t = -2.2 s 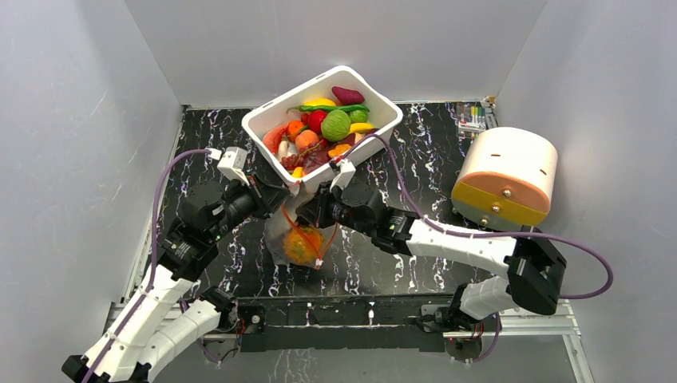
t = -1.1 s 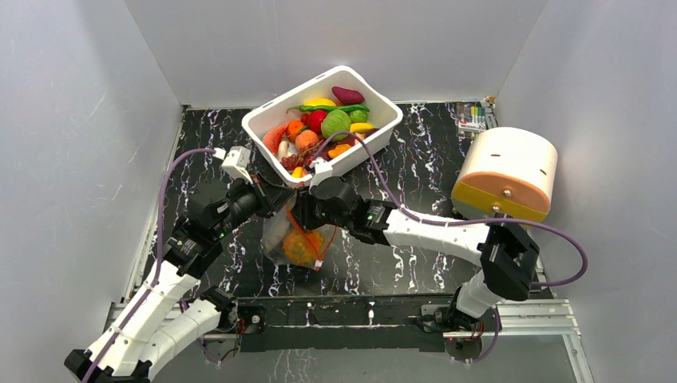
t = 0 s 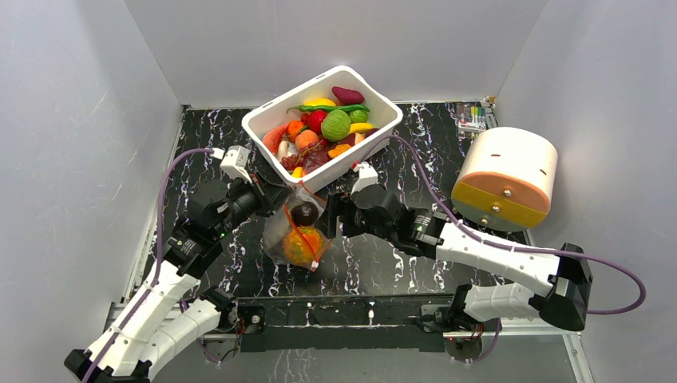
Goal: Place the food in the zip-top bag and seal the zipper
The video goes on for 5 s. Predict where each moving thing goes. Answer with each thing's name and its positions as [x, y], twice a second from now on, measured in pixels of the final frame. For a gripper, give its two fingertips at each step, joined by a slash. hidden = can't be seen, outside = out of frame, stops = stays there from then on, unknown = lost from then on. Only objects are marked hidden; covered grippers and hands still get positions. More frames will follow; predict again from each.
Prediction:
clear zip-top bag with red zipper: [298, 230] [301, 228] [305, 226] [309, 225] [310, 226] [311, 227] [310, 226] [315, 221] [315, 218] [314, 219] [311, 222]
orange toy pineapple: [303, 244] [306, 243] [311, 240] [318, 237] [319, 236] [319, 234] [322, 233] [325, 222] stops
robot's left gripper: [291, 188]/[291, 188] [291, 186]/[291, 186] [291, 187]/[298, 190] [298, 222]/[300, 238] [306, 230]/[305, 247] [312, 232]/[311, 242] [317, 232]/[317, 232] [321, 218]/[321, 218] [323, 214]/[323, 214] [323, 216]/[323, 216] [322, 220]/[322, 221]
robot's right gripper: [317, 224]/[338, 219] [327, 230]/[327, 230] [325, 220]/[325, 220] [329, 213]/[329, 213] [326, 212]/[326, 212] [323, 213]/[323, 213] [319, 212]/[333, 202] [345, 214]/[359, 199] [338, 229]/[345, 211] [333, 219]/[337, 210] [330, 218]/[330, 218]

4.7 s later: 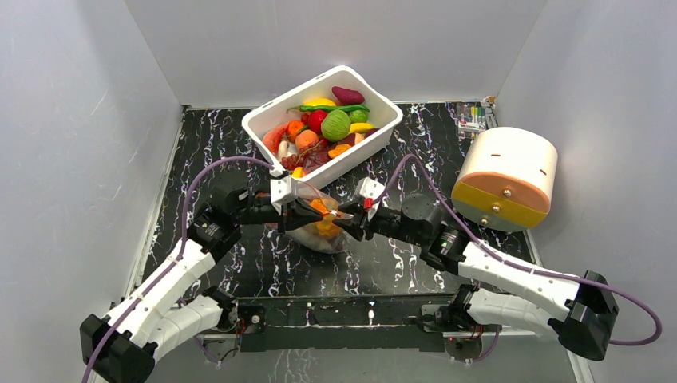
clear zip-top bag with red zipper: [314, 219] [309, 224] [303, 230] [303, 231] [303, 231] [303, 231] [302, 233] stops
dark round toy plum: [297, 215] [293, 224] [288, 233] [288, 235] [288, 236] [288, 236] [288, 239] stops
robot's right gripper: [332, 219]/[336, 211] [330, 220]/[330, 220] [329, 223]/[329, 223] [327, 223]/[327, 223] [325, 222]/[325, 222] [325, 221]/[325, 221] [329, 220]/[329, 220] [326, 226]/[329, 216] [324, 232]/[326, 217] [324, 234]/[325, 218] [320, 236]/[321, 219]

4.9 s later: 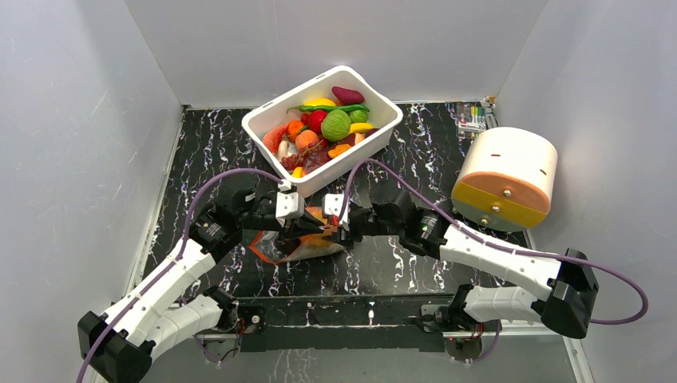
clear zip-top bag with red zipper: [299, 236] [299, 235] [304, 235] [308, 236] [310, 238] [309, 238] [307, 238] [307, 238] [309, 239] [314, 240] [321, 238]
dark round toy plum: [287, 243] [287, 242] [288, 241] [288, 242] [288, 238] [286, 238] [286, 238] [286, 238] [290, 241] [298, 244] [308, 242]
orange toy pineapple: [318, 229] [317, 227] [321, 227] [325, 227] [321, 234] [322, 234] [323, 233] [323, 233] [326, 234] [331, 233] [337, 229]
robot's left gripper: [324, 228]/[324, 229] [323, 226]/[323, 227] [320, 228]/[320, 228] [318, 225]/[318, 226] [313, 229]/[313, 230] [316, 228]/[316, 229] [317, 228]/[317, 228] [317, 228]/[317, 229] [316, 225]/[316, 225] [313, 225]/[313, 225] [309, 228]/[309, 228]
robot's right gripper: [321, 236]/[322, 220] [322, 228]/[322, 228] [327, 227]/[327, 227] [332, 221]/[332, 221] [348, 207]/[348, 207] [331, 236]/[333, 220] [322, 234]/[323, 226] [321, 229]/[321, 229] [328, 219]/[328, 219] [343, 209]/[343, 209] [353, 205]/[353, 205]

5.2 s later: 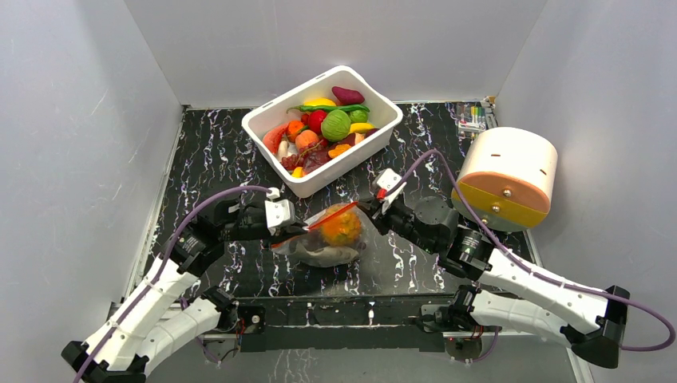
clear zip-top bag with red zipper: [325, 236] [332, 233] [340, 231] [346, 231] [340, 243] [341, 240] [345, 229] [350, 217] [361, 218] [371, 219] [371, 220]
dark round toy plum: [312, 240] [321, 237] [329, 234] [336, 233] [331, 246] [333, 247] [340, 243] [346, 238] [354, 237] [360, 238] [360, 239]
orange toy pineapple: [341, 226] [348, 223] [356, 220] [362, 220] [357, 234] [359, 232] [363, 221] [368, 211] [381, 217] [391, 221] [391, 222]
robot's left gripper: [307, 229]/[307, 229] [304, 229]/[304, 230] [300, 233]/[300, 234] [298, 235]/[298, 235] [293, 243]/[293, 243] [285, 225]/[290, 239] [281, 200]/[299, 233] [270, 193]/[297, 212] [256, 190]/[287, 199] [254, 191]/[285, 197] [243, 170]/[277, 177]
robot's right gripper: [358, 201]/[358, 201] [363, 199]/[363, 199] [378, 193]/[378, 193] [388, 193]/[388, 193] [382, 209]/[382, 209] [380, 216]/[380, 216] [382, 200]/[382, 200] [404, 198]/[404, 198] [417, 208]/[417, 208] [408, 195]/[440, 200] [403, 171]/[435, 171]

